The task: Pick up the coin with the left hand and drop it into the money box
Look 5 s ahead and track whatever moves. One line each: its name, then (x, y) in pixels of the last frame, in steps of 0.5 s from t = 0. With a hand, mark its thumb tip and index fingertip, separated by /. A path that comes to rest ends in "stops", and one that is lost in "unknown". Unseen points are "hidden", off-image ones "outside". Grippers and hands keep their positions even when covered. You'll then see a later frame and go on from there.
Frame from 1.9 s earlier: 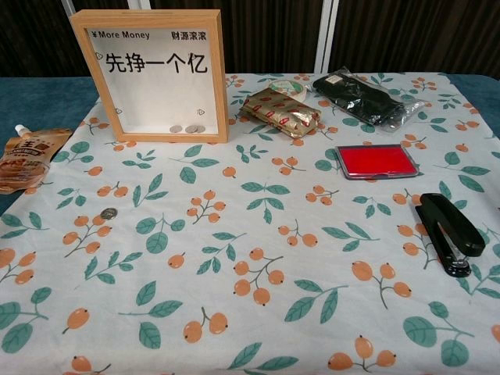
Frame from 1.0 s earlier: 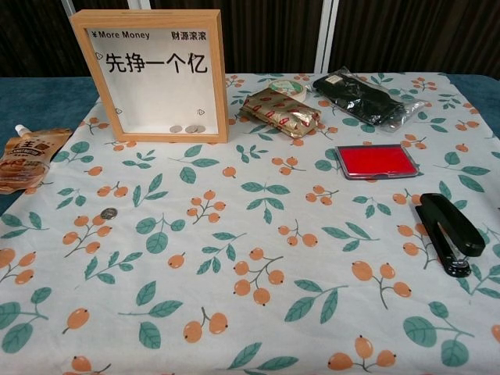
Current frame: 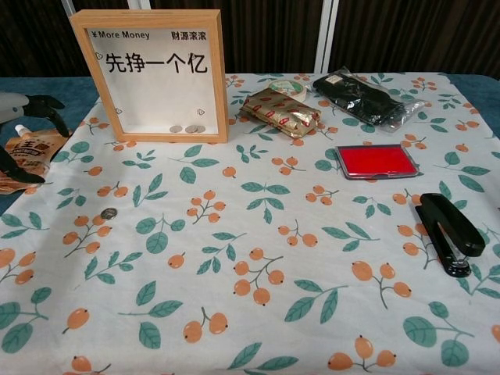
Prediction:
silver coin: (109, 213) (109, 213) (109, 213) (109, 213) (109, 213) (110, 213) (111, 212) (108, 213) (98, 216) (102, 208) (89, 130)
left robot hand: (42, 180)/(66, 134) (78, 201)/(104, 158) (102, 212)/(126, 172) (106, 215)/(128, 177) (107, 217)/(128, 182) (108, 219)/(123, 195) (110, 218)/(123, 202) (108, 220)/(114, 209) (100, 220)/(99, 214) (102, 211)/(102, 205) (91, 135)/(91, 127)

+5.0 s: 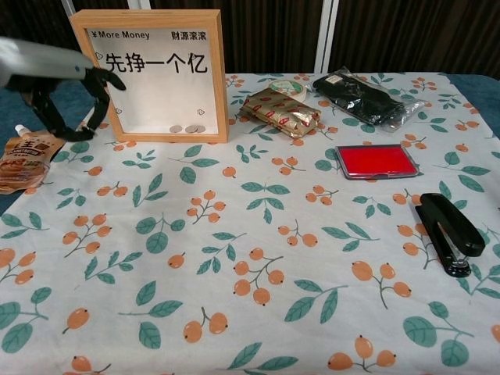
silver coin: (89, 130) (73, 27) hidden hidden hidden hidden (146, 0) (148, 3) (149, 4) (151, 5) (155, 5)
left robot hand: (91, 135)/(91, 127) (73, 34)/(75, 23) outside outside outside outside (145, 3)/(149, 0) (146, 7)/(150, 1) (147, 8)/(151, 2) (149, 10)/(153, 2) (152, 8)/(156, 1)

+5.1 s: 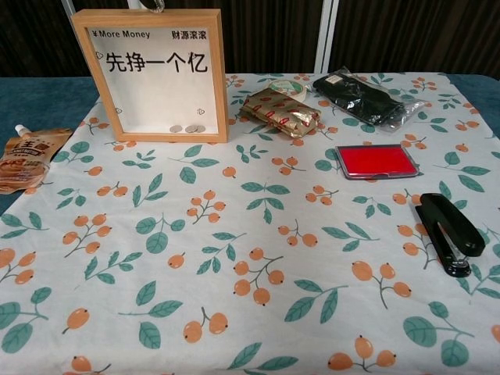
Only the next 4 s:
silver coin: (157, 5) (158, 5) (158, 6) (163, 34) (183, 128) stops

